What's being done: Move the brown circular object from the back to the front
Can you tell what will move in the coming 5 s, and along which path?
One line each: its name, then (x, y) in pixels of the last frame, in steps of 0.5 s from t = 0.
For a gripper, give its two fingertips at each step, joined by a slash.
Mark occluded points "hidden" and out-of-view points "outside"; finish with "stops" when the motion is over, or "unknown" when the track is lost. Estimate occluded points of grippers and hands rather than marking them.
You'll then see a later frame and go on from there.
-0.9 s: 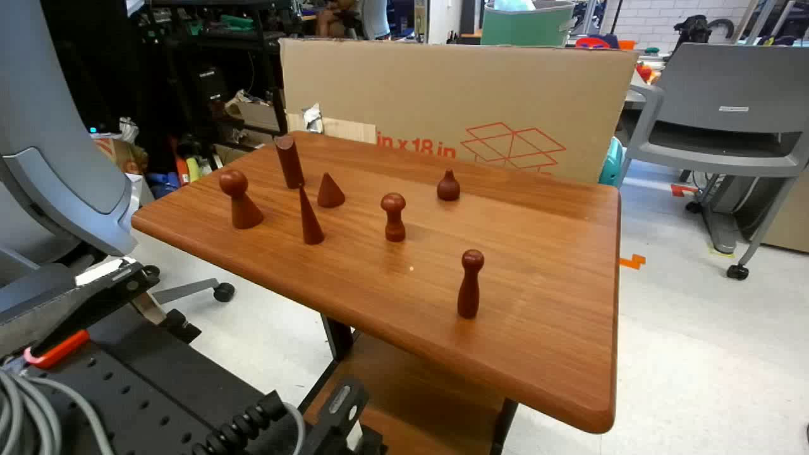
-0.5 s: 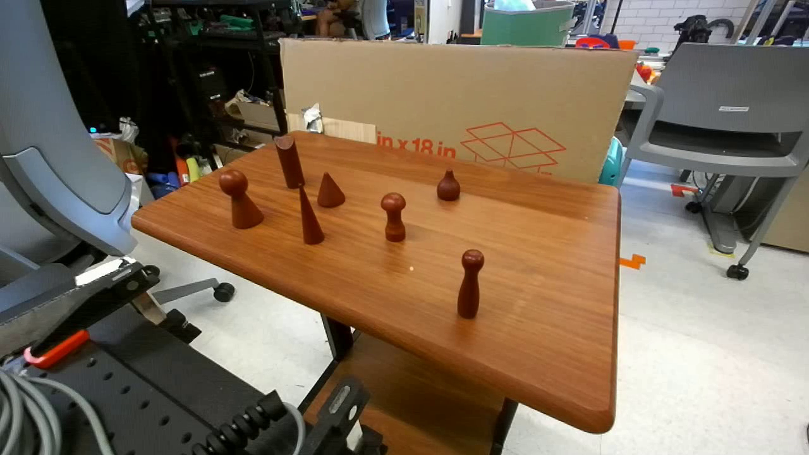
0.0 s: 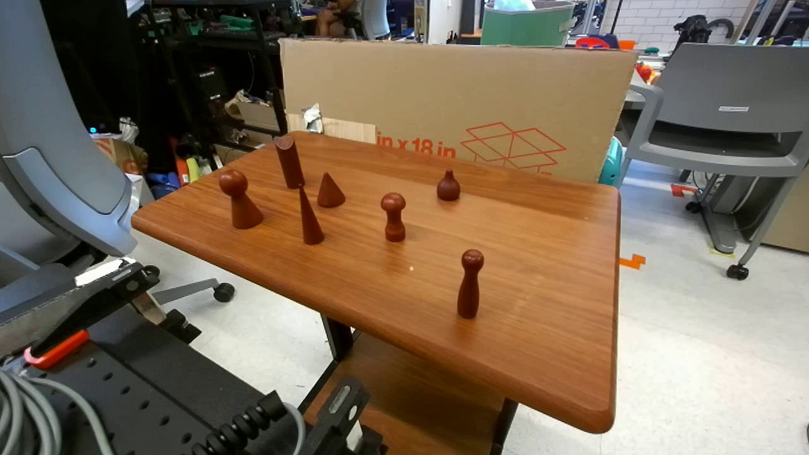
brown pear-shaped wooden piece: (449, 187) (449, 187) (449, 187) (449, 187) (449, 187) (449, 187) (449, 187) (449, 187) (458, 178) (497, 155) (538, 170)
gripper: outside outside outside (448, 55)/(367, 47) (484, 101)/(409, 95) (491, 153)/(423, 144) (482, 176)/(421, 167) (463, 190)/(423, 184) (461, 171)/(451, 170) (502, 133)/(490, 132) (556, 163)/(543, 162)

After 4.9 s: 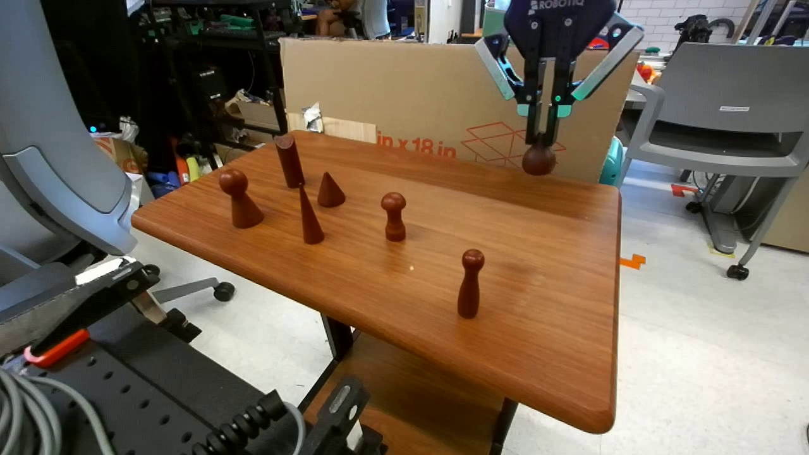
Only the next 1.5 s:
brown pear-shaped wooden piece: (540, 157) (534, 208) (530, 247) (530, 248)
gripper: (548, 147)/(535, 146) (540, 214)/(527, 211) (539, 237)/(525, 234) (545, 160)/(484, 149)

